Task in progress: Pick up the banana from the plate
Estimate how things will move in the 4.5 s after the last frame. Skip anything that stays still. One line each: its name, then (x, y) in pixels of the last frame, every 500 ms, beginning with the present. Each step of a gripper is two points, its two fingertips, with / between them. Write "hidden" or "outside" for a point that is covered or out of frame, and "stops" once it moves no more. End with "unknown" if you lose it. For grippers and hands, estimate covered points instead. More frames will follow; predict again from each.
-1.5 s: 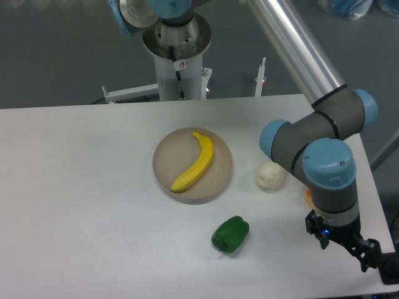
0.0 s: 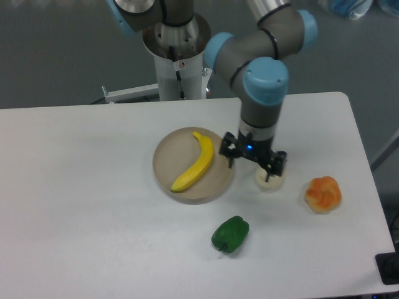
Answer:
yellow banana: (197, 164) (197, 164) (197, 164) (197, 164) (197, 166) (201, 166) (229, 162) (265, 179) (279, 186) (285, 188)
gripper: (269, 180)/(235, 167) (227, 153)/(197, 141) (219, 165)/(191, 153) (215, 168)/(188, 156) (208, 169)/(195, 163) (207, 169)/(198, 164) (233, 161)/(225, 156) (281, 179)/(271, 174) (294, 193)/(284, 188) (299, 188)/(288, 183)

